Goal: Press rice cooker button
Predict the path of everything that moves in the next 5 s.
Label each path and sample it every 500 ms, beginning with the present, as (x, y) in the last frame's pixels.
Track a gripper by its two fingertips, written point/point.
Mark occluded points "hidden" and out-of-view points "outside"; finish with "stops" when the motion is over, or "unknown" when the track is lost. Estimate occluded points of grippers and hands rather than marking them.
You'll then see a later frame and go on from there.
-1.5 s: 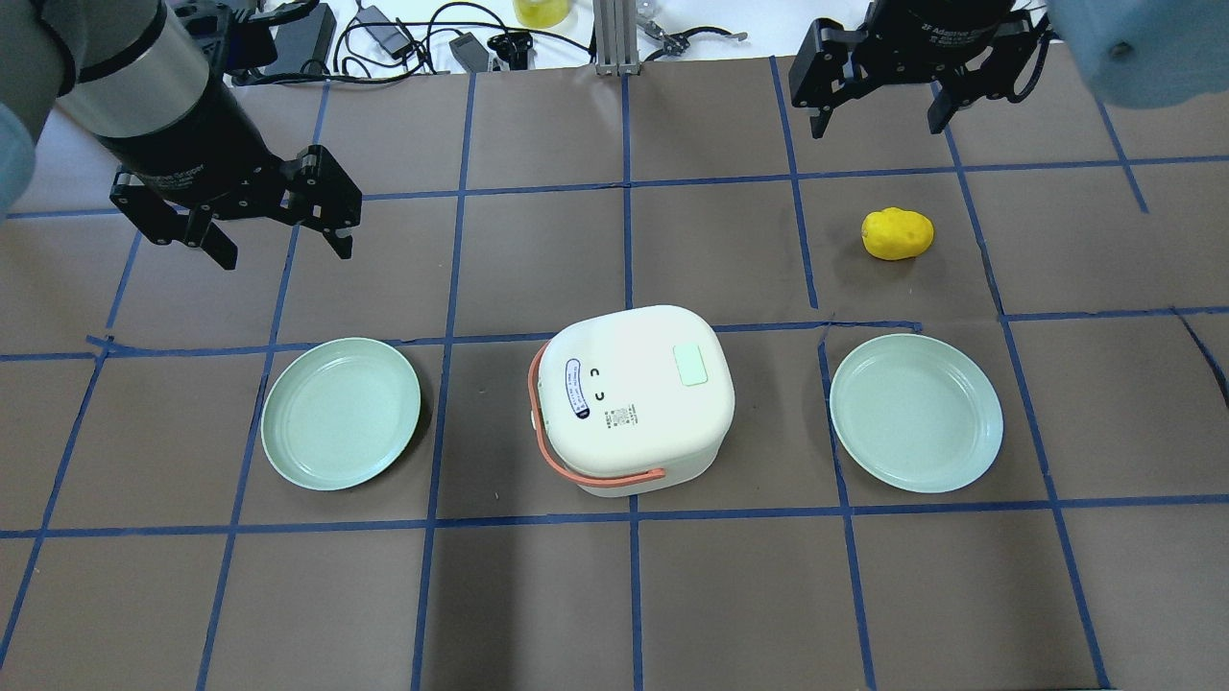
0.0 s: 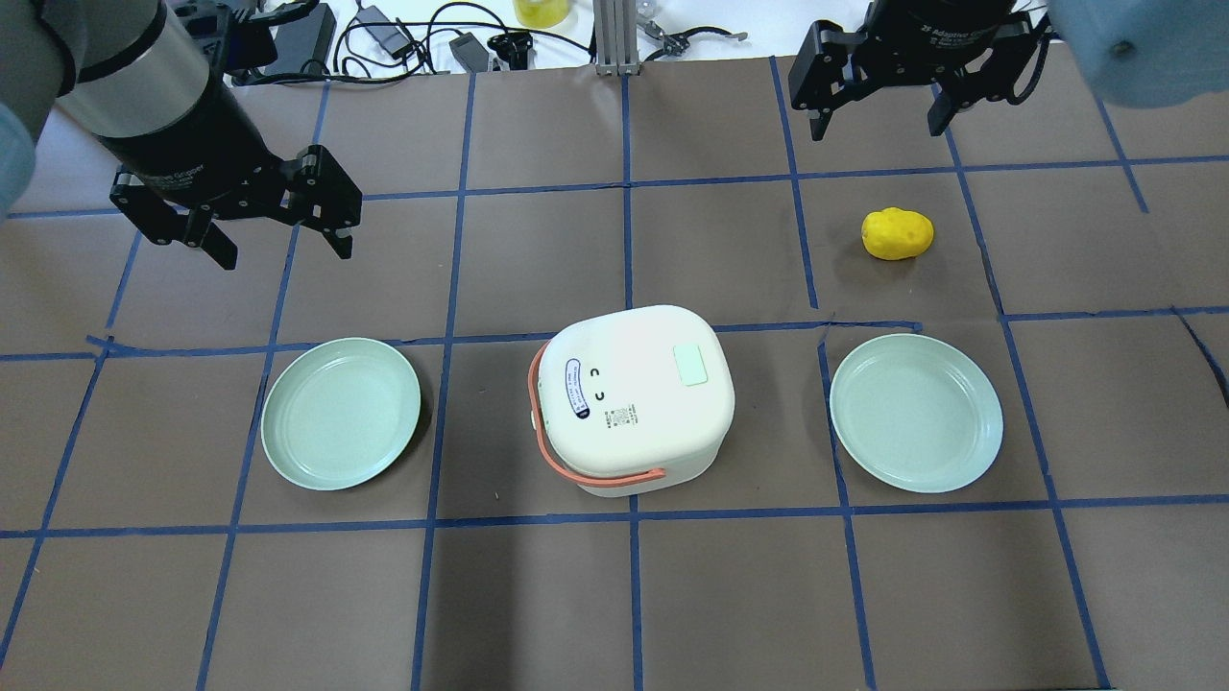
white rice cooker lid: (636, 390) (636, 390) (636, 390) (636, 390) (636, 390) (636, 390) (636, 390) (636, 390) (614, 384) (576, 374) (543, 365)
robot's right gripper: (821, 130)/(930, 126) (818, 144)/(918, 140) (807, 215)/(821, 215) (722, 326)/(723, 326) (696, 367)/(698, 367) (694, 369)/(698, 369) (693, 371)/(699, 370) (692, 369)/(697, 368) (688, 341)/(713, 338) (721, 245)/(805, 233) (819, 141)/(922, 129)

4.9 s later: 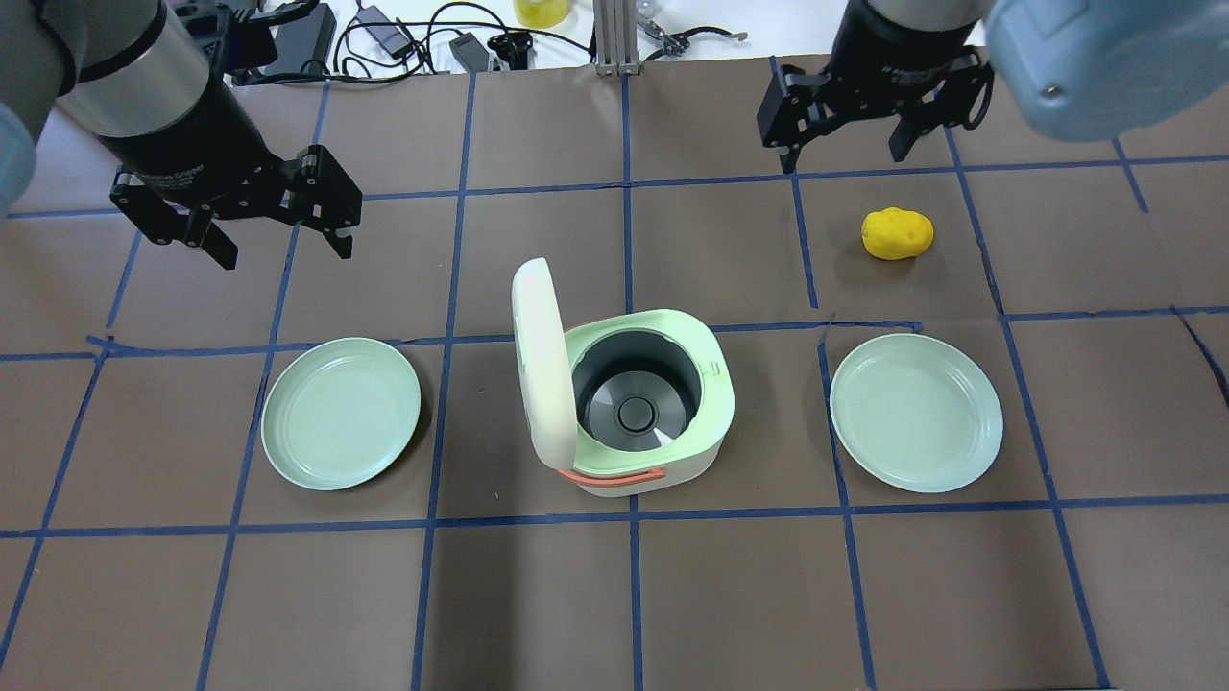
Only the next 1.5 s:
robot's right gripper: (809, 149)/(911, 138) (852, 121)/(958, 110) (853, 124)/(961, 120) (853, 126)/(961, 124)

